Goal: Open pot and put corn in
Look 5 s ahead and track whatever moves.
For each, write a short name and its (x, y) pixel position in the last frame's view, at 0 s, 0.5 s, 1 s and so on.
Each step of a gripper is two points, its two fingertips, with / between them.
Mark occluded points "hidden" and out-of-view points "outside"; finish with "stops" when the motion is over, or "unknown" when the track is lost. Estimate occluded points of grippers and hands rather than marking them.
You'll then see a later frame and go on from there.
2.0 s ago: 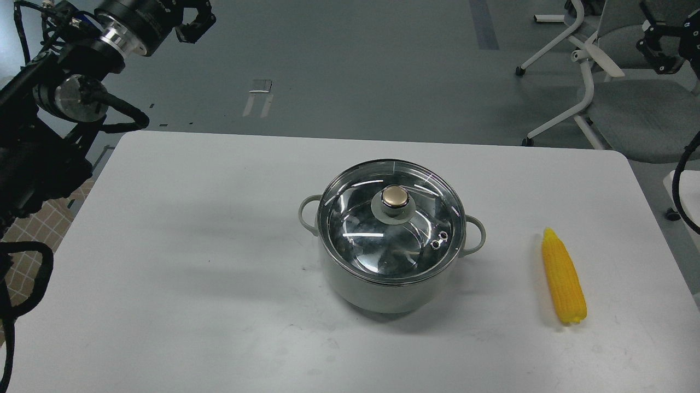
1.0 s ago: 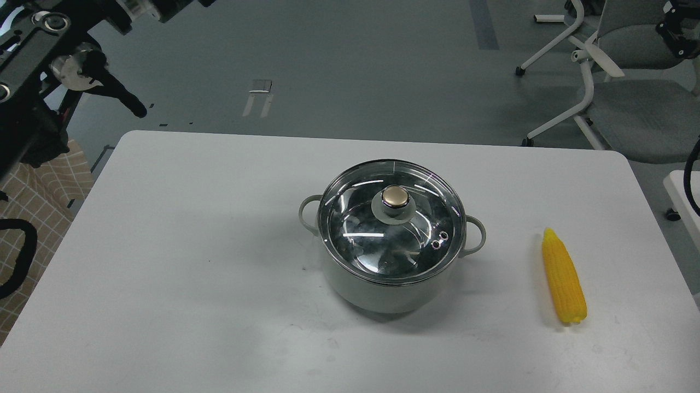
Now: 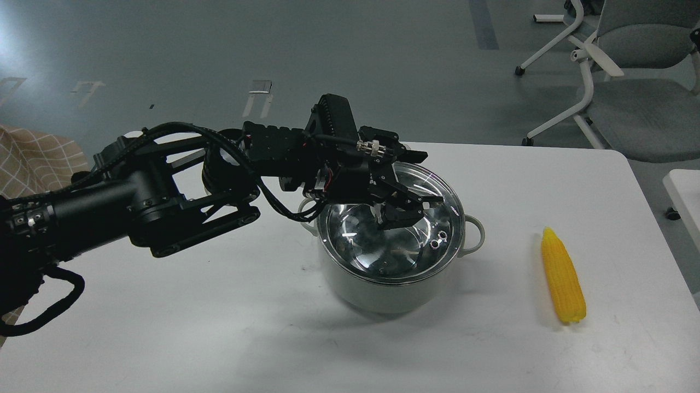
glass pot lid: (390, 222) (390, 222) (390, 222) (390, 221) (396, 220) (377, 191) (282, 173) (212, 209) (184, 237) (190, 243) (191, 250)
robot's left gripper: (442, 200)/(427, 160) (426, 209)/(411, 172) (413, 211)/(399, 183) (413, 204)/(403, 184) (417, 202)/(407, 182) (404, 172)/(393, 152) (299, 147)/(287, 129) (215, 182)/(202, 167) (203, 213)/(189, 201) (201, 216)/(187, 207) (201, 225)/(180, 212)
robot's right gripper: outside outside outside outside outside outside outside outside outside outside outside/(689, 1)

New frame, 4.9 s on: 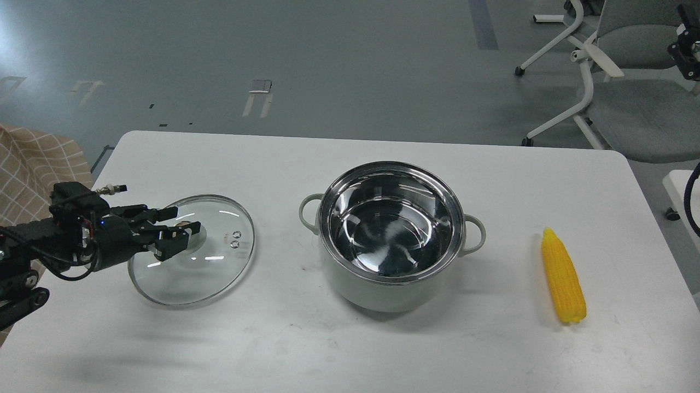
yellow corn cob: (563, 277) (563, 277) (563, 277) (563, 277) (563, 277) (550, 276) (564, 273) (538, 175) (436, 178) (404, 202) (396, 208)
robot's left gripper: (201, 224)/(179, 212) (204, 173)/(175, 159) outside/(210, 3) outside outside outside outside outside outside stops
robot's right gripper: outside/(689, 1) outside (666, 47)/(685, 74) (581, 218)/(622, 212) (556, 250)/(591, 247) (529, 255)/(562, 253) (544, 265)/(546, 265) (554, 143)/(554, 143) (396, 155)/(396, 155) (388, 190)/(388, 190) (366, 200)/(388, 188)

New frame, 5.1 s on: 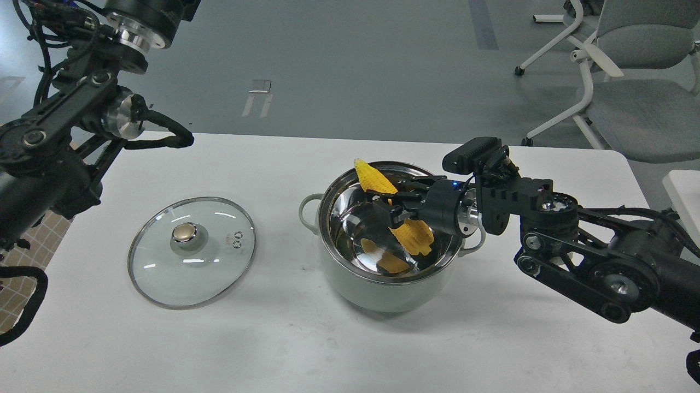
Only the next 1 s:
yellow corn cob: (395, 209) (396, 236) (398, 236)
robot's right gripper: (364, 205)/(397, 187) (361, 199)/(397, 181) outside

